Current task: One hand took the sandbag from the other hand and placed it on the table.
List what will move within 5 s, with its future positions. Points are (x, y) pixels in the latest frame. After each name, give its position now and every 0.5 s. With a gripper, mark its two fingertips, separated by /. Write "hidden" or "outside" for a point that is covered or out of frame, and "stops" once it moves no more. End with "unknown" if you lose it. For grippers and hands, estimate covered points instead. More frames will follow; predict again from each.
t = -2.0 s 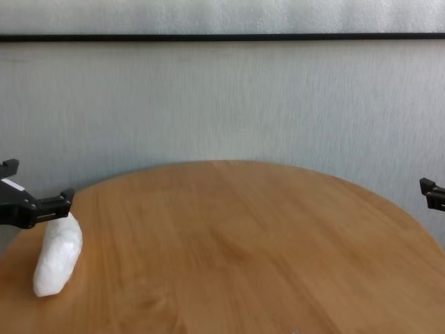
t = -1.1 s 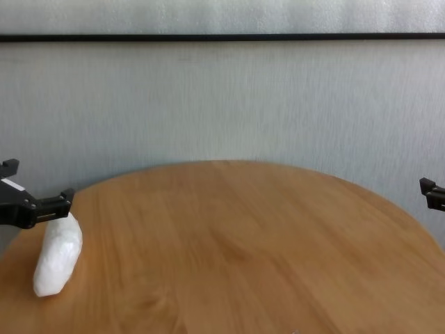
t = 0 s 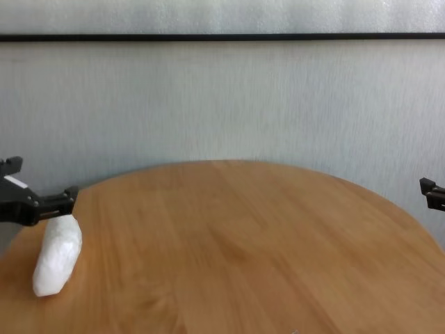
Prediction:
robot's left gripper: (20, 154)/(73, 180) (20, 171)/(77, 189) (26, 188)/(86, 199) (33, 205)/(93, 214) (31, 217)/(89, 226) (30, 224)/(87, 234) (30, 237)/(86, 245) (28, 243)/(84, 253) (30, 238)/(84, 251) stops

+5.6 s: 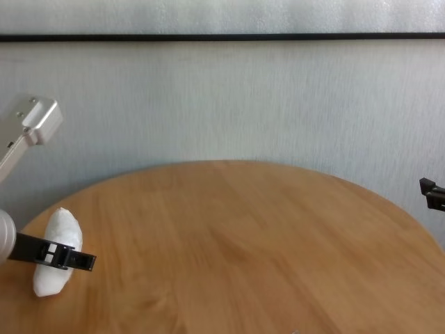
white sandbag: (58, 253) (58, 253) (59, 252) (60, 251) (60, 250) (76, 237) (117, 193) (181, 137) (241, 97) (267, 85) (270, 87)
robot's left gripper: (35, 236)/(87, 250) (41, 238)/(82, 249) (47, 239)/(74, 247) (49, 240)/(72, 246) (50, 240)/(71, 245) (65, 226)/(85, 232) (109, 181)/(128, 187) (170, 125)/(188, 131) (228, 87)/(246, 93) (251, 75)/(269, 82) (255, 77)/(273, 84)

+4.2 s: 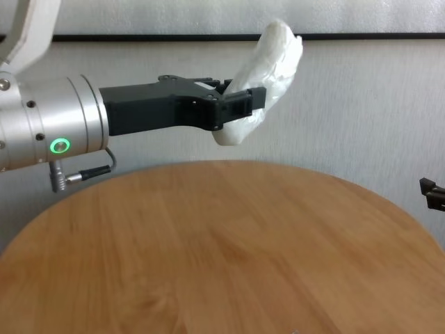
white sandbag: (261, 83) (270, 86) stops
robot's left gripper: (241, 79)/(259, 85) (254, 76)/(272, 83) stops
robot's right gripper: (418, 185)/outside (418, 185)/outside (418, 185)/outside (416, 183)/outside (404, 159)/outside (387, 116)/(435, 111) (370, 79)/(402, 104) (364, 29)/(373, 83) (338, 19)/(344, 78) (305, 20)/(316, 79) (281, 25)/(295, 81)

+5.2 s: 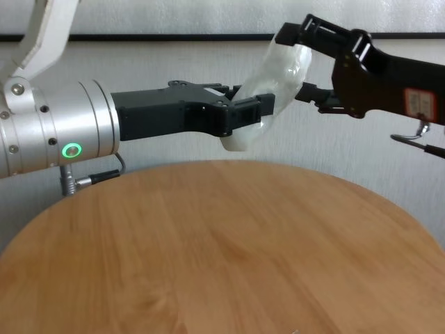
robot's right gripper: (274, 27)/(289, 83) (262, 38)/(278, 92) (257, 49)/(275, 100) (257, 48)/(275, 99) (254, 42)/(272, 94) (250, 42)/(268, 92) (250, 44)/(267, 90) (252, 51)/(264, 84) (254, 53)/(264, 80) (255, 51)/(265, 79) (257, 56)/(267, 83)

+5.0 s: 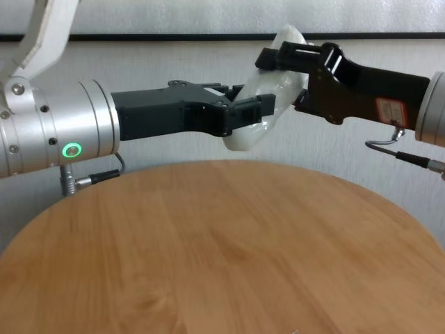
white sandbag: (270, 88) (274, 95) (287, 97) (305, 100) (323, 104) (336, 110) (342, 115) (344, 110) (362, 110) (394, 122) (408, 142)
robot's left gripper: (252, 78)/(274, 86) (245, 73)/(281, 86) (225, 67)/(273, 82) (210, 74)/(261, 89) (177, 94)/(229, 107) (118, 114)/(173, 128) (106, 125)/(163, 138) (114, 125)/(170, 137) stops
robot's right gripper: (257, 56)/(267, 83) (260, 62)/(272, 87) (271, 67)/(285, 89) (293, 71)/(307, 91) (313, 78)/(327, 97) (324, 83)/(338, 102) (328, 86)/(342, 105) (331, 83)/(345, 101) (347, 86)/(362, 102) (375, 99)/(391, 112) (392, 119)/(410, 129)

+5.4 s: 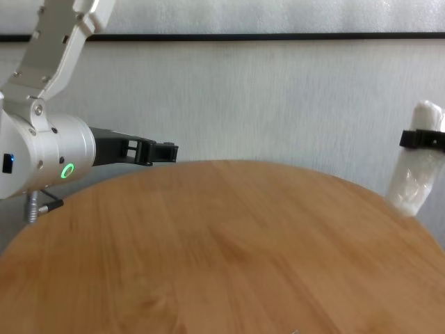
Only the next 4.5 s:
white sandbag: (420, 158) (410, 175) (394, 196) (389, 203) (390, 202) (363, 218) (355, 228) stops
robot's right gripper: (396, 138)/(415, 146) (385, 160)/(405, 166) (371, 177)/(391, 182) (366, 185)/(386, 189) (365, 185)/(386, 189) (362, 183)/(389, 189) (359, 182)/(394, 189) (351, 168)/(386, 176) (318, 129)/(352, 137) (263, 102)/(299, 109)

